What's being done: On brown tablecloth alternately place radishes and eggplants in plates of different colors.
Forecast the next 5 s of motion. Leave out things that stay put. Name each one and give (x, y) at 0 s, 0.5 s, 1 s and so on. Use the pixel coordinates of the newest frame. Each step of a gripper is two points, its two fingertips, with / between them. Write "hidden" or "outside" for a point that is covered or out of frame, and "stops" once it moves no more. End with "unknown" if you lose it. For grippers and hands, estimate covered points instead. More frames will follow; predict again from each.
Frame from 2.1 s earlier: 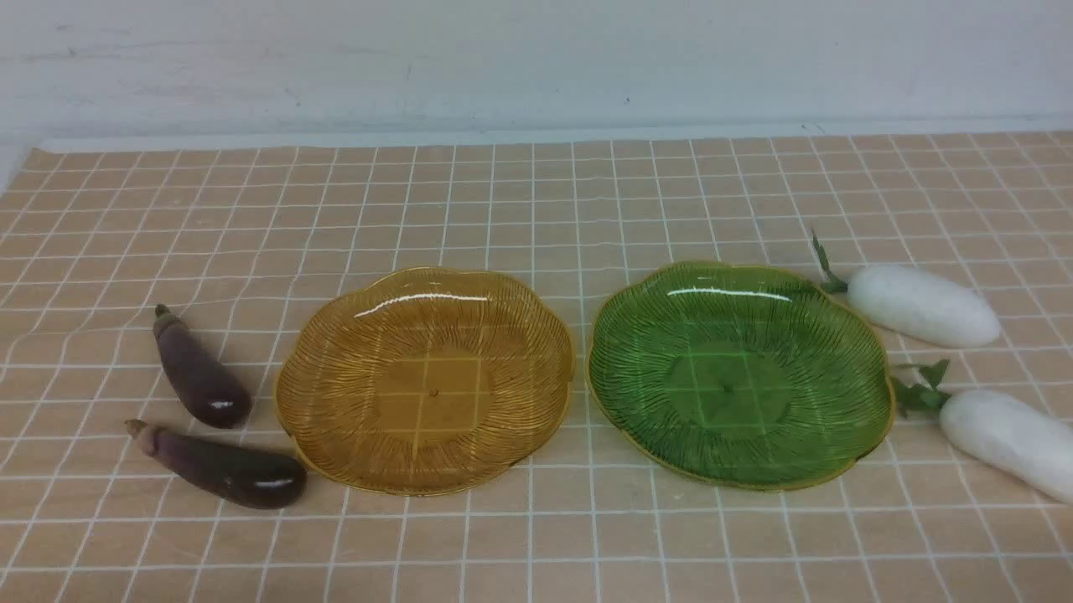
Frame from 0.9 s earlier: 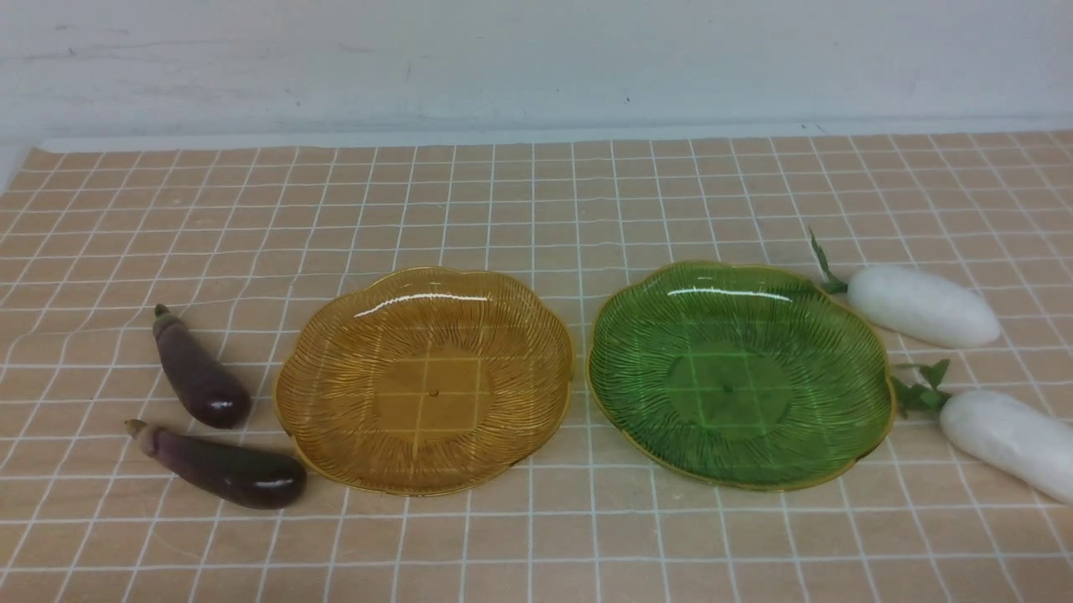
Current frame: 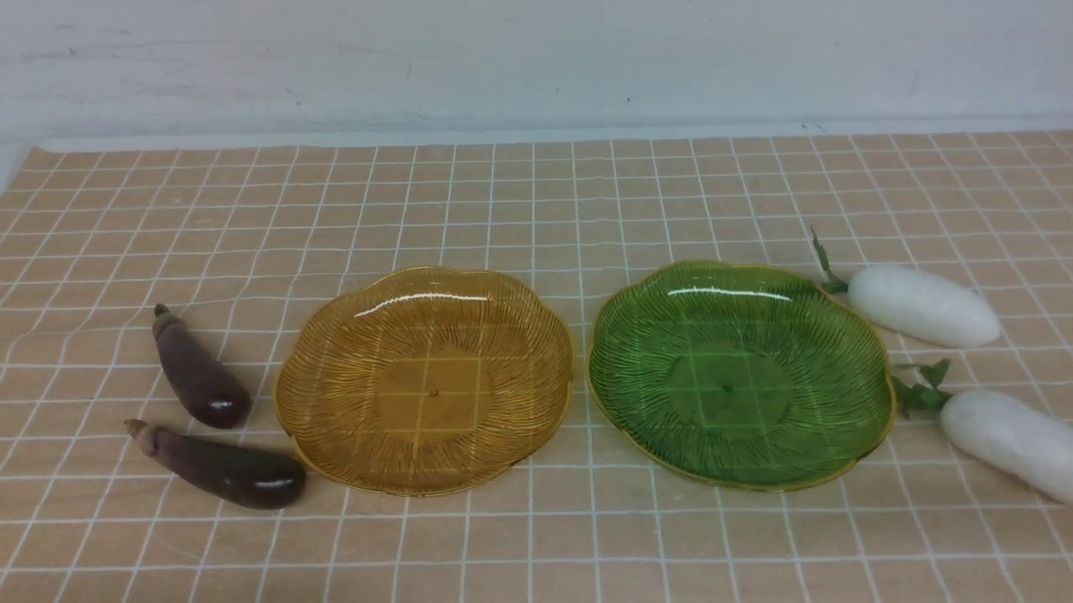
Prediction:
white radish with leaves: (1016, 444) (1016, 444) (957, 430) (860, 406) (762, 383) (722, 376) stops
white radish with leaves: (922, 305) (922, 305) (922, 305) (922, 305) (922, 305) (922, 305) (922, 305) (884, 272) (820, 218) (790, 331) (794, 346)
robot's left gripper: outside outside outside outside outside outside outside outside (159, 555)/(159, 555) (166, 521)/(227, 497) (193, 496)/(269, 449)
robot's right gripper: outside outside (1014, 489)/outside (880, 329)/(936, 310) (756, 381)/(818, 348) (907, 262)/(910, 260) (905, 341)/(959, 291) (903, 268)/(952, 238) (805, 211)/(862, 207) (779, 355)/(845, 339) (776, 355)/(857, 337)

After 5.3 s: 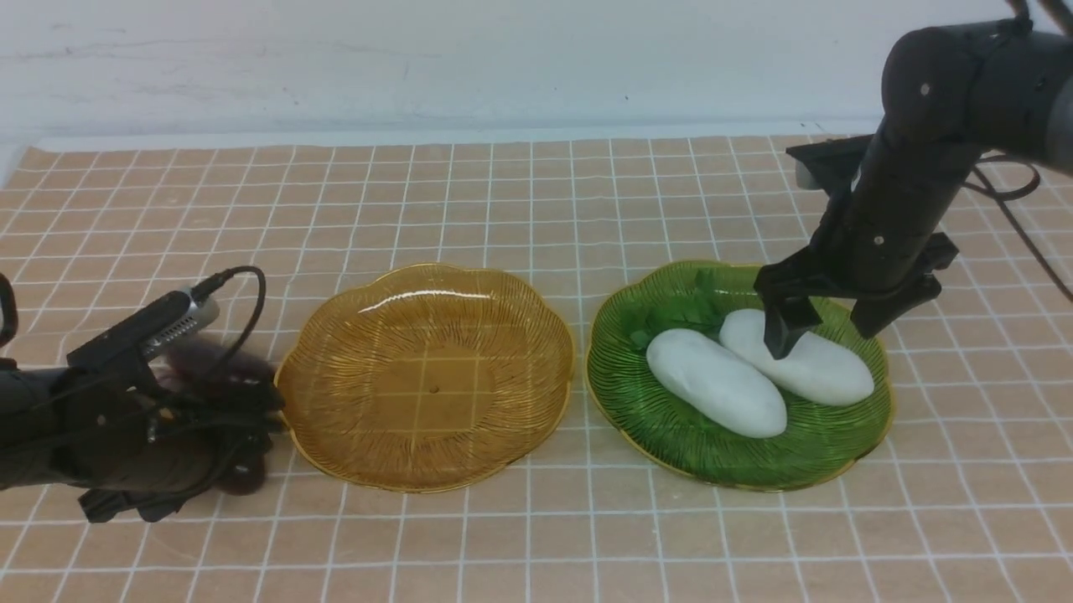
dark purple eggplant: (198, 449) (277, 346) (360, 331) (428, 336) (407, 345) (418, 342) (427, 342) (418, 350) stops
purple eggplant: (220, 362) (222, 357) (223, 355) (223, 355) (223, 355) (203, 377) (347, 348) (354, 384) (377, 384) stops
robot's left gripper: (219, 484)/(264, 454) (224, 399)/(267, 384) (356, 347)/(410, 332) (184, 327)/(200, 320) (168, 347)/(218, 311) (193, 378)/(228, 352) (365, 341)/(407, 335) (345, 324)/(396, 318) (357, 330)/(357, 330) (353, 347)/(353, 347) (342, 356)/(342, 356)
robot's right gripper: (777, 355)/(855, 337) (777, 354)/(853, 337) (779, 354)/(851, 338) (780, 354)/(850, 337) (781, 354)/(849, 337) (772, 355)/(840, 339) (769, 340)/(833, 326) (966, 267)/(968, 267) outside outside outside

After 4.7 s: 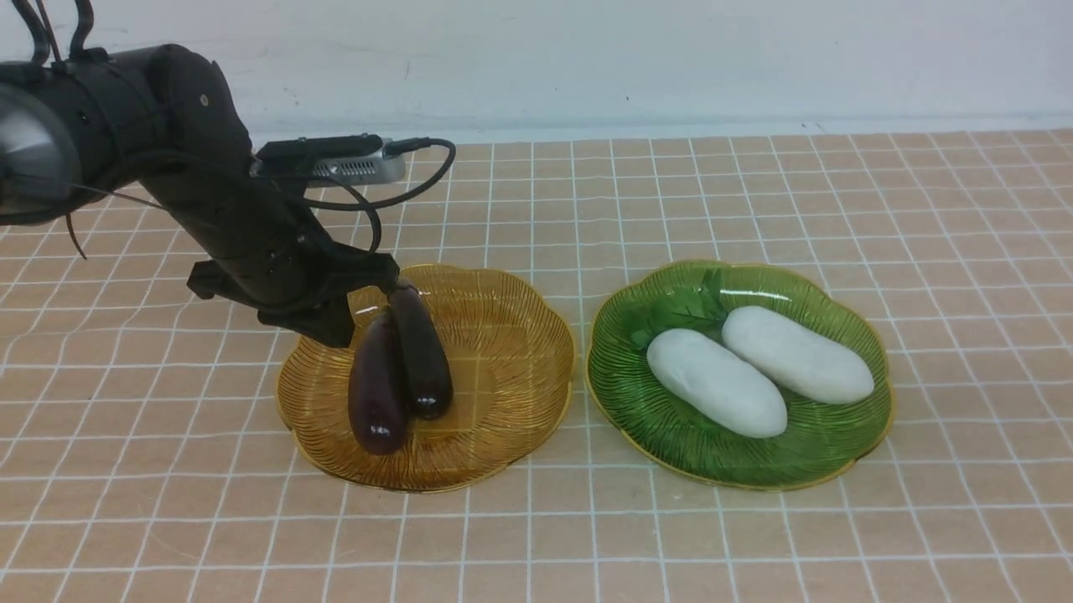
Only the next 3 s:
robot's left gripper: (351, 354)/(351, 354) (316, 340)/(316, 340) (53, 308)/(53, 308) outside outside (65, 599)/(65, 599) outside

